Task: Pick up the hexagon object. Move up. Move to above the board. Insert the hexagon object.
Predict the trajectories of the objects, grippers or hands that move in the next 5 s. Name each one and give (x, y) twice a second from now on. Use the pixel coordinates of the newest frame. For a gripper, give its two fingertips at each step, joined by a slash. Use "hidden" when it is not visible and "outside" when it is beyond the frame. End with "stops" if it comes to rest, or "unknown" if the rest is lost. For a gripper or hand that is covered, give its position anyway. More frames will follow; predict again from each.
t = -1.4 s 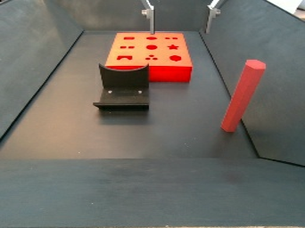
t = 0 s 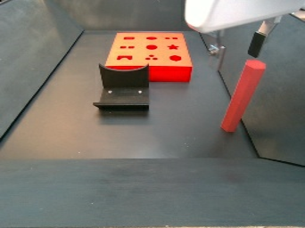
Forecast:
red hexagonal peg: (244, 95) (244, 95) (244, 95) (245, 95) (246, 95) (248, 88) (250, 82) (253, 68) (258, 61) (232, 38) (210, 19)
gripper: (216, 67)/(250, 56) (237, 74)/(267, 61) (236, 85)/(266, 72) (237, 93)/(266, 79) (245, 89)/(259, 82) (245, 89)/(258, 83) (246, 84)/(260, 78) (255, 57)/(270, 52) (257, 49)/(275, 44) (230, 23)/(252, 20) outside

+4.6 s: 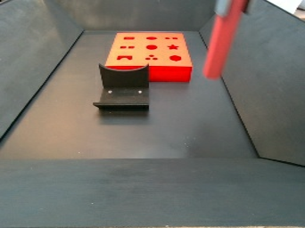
red hexagonal peg: (225, 32) (207, 16) (189, 0) (180, 0) (171, 0) (174, 9) (178, 18) (180, 25) (175, 26) (178, 27) (179, 28)
gripper: (222, 14)/(245, 13) outside outside outside outside outside (172, 12)/(188, 12) (172, 11)/(188, 12) (168, 14)/(184, 14) (171, 14)/(186, 14) (172, 16)/(187, 17)

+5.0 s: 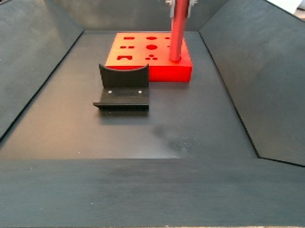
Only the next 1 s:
red hexagonal peg: (179, 28) (182, 30) (178, 39)
gripper: (172, 16)/(187, 17) (175, 21)/(190, 21) (171, 35)/(185, 35)

